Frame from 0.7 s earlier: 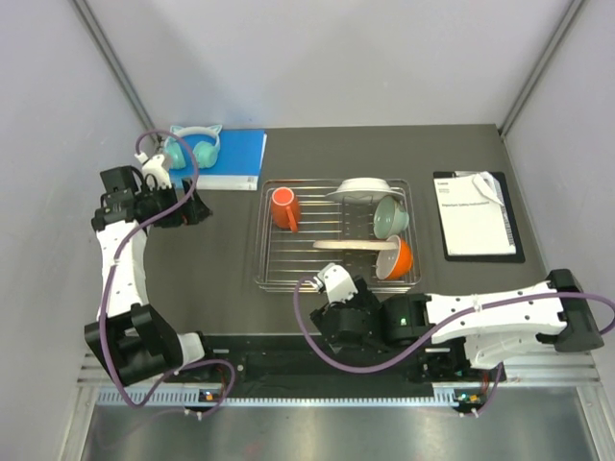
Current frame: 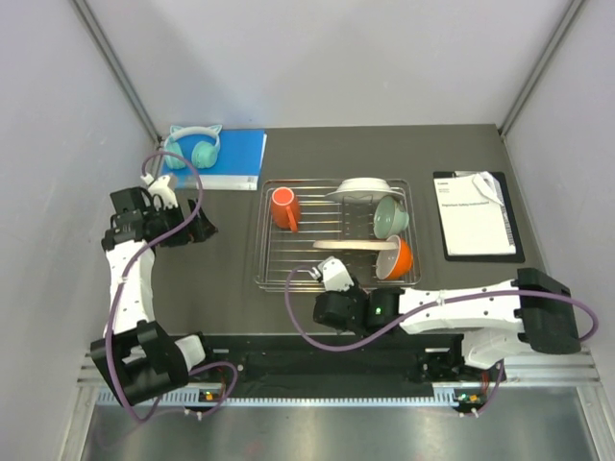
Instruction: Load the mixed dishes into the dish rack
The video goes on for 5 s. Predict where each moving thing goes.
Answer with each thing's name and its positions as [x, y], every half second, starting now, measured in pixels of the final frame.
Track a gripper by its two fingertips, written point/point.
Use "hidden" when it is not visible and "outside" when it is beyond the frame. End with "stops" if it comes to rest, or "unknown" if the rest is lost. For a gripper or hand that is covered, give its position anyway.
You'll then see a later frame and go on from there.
pink cup: hidden hidden [312, 230] [292, 224] [275, 210] [265, 199] [259, 192] [255, 187] [251, 187] [263, 227] [269, 233]
robot's left gripper: [189, 235]/[217, 230] [179, 208]/[208, 204] [192, 156]/[214, 156] [219, 166]/[220, 157] [245, 181]/[251, 178] [252, 193]/[258, 189] [257, 196]/[262, 194] [257, 196]/[261, 194] [248, 189]/[257, 194] [242, 229]/[261, 238] [251, 228]/[272, 239]
robot's right gripper: [337, 312]/[351, 302] [336, 311]/[337, 310] [325, 244]/[325, 243] [298, 219]/[298, 218] [279, 204]/[279, 204] [270, 194]/[269, 194] [264, 182]/[264, 182] [263, 182]/[262, 182] [303, 216]/[297, 219] [385, 225]/[382, 200] [402, 230]/[411, 211]

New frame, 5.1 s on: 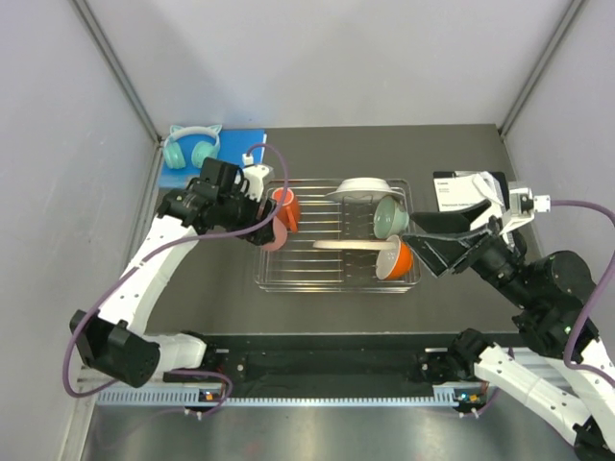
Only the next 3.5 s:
pink cup: [270, 232] [277, 237] [282, 253] [285, 254] stops
robot's left gripper: [252, 228]/[273, 238] [260, 233]/[282, 243] [269, 249]/[289, 260] [270, 247]/[290, 259] [273, 252]/[293, 264] [270, 247]/[296, 263] [250, 186]/[282, 206] [185, 208]/[225, 219]
robot's right gripper: [401, 229]/[411, 212] [395, 228]/[409, 214] [385, 224]/[402, 212] [379, 222]/[397, 211] [377, 225]/[395, 215] [377, 226]/[396, 216] [377, 221]/[406, 215] [385, 225]/[418, 218]

